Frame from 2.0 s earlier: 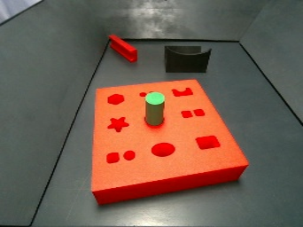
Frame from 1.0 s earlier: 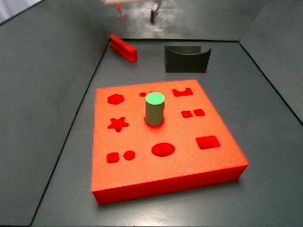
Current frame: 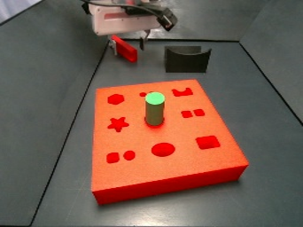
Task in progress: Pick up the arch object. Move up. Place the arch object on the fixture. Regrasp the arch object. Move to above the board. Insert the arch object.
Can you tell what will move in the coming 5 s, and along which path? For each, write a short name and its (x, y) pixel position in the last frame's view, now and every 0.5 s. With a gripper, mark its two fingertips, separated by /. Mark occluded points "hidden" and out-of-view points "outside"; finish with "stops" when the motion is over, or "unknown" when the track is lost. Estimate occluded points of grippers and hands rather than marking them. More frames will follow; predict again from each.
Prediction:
red arch peg: (124, 48) (124, 49) (124, 49) (123, 48) (122, 41) (122, 30) (121, 15) (119, 0) (127, 0) hidden hidden
gripper: (142, 50)/(118, 54) (136, 57)/(123, 59) (132, 56)/(122, 58) (133, 57)/(122, 58) (133, 47)/(122, 49) (133, 39)/(122, 41) (132, 24)/(121, 25) (131, 7)/(119, 8) outside outside outside

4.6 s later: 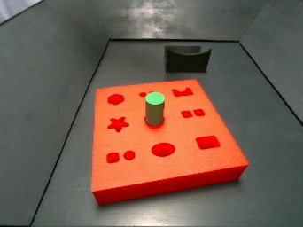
red arch peg: hidden hidden hidden (176, 9) (183, 15) (188, 21) (188, 33) (187, 42) (187, 44) stops
gripper: outside outside (176, 7)/(160, 7) (187, 10)/(171, 10) (197, 9)/(181, 9) (203, 14)/(187, 13) (199, 39)/(185, 39) (199, 45)/(185, 45) (207, 47)/(176, 47) (213, 24)/(179, 24) (220, 1)/(183, 1)

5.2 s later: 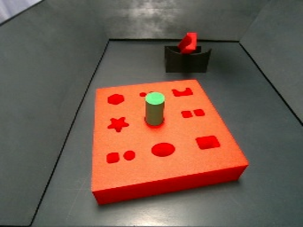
red arch peg: (187, 45) (187, 45) (187, 45) (187, 45) (187, 45) (187, 45) (187, 45) (187, 45) (188, 44) (191, 41) (195, 30)
gripper: outside outside outside outside outside outside outside (213, 11)/(180, 10) (209, 35)/(178, 35) (199, 49)/(185, 49) (206, 27)/(192, 27)

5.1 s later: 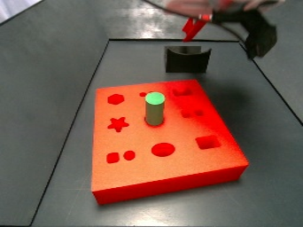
red arch peg: (196, 25) (200, 4) hidden hidden hidden (152, 0) (154, 5) (164, 18) (168, 35) (174, 47) (184, 58)
gripper: (207, 22)/(193, 22) outside outside outside outside outside outside outside (185, 21)/(166, 14) (185, 38)/(172, 29) (192, 51)/(185, 42)

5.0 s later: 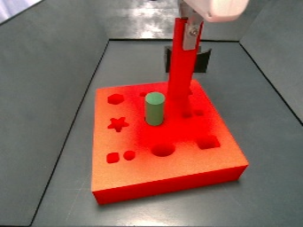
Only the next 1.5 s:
red arch peg: (184, 58) (188, 62) (191, 67) (194, 70)
gripper: (192, 51)/(185, 42) (193, 47)/(188, 38) (197, 59)/(193, 50) (198, 76)/(194, 66)

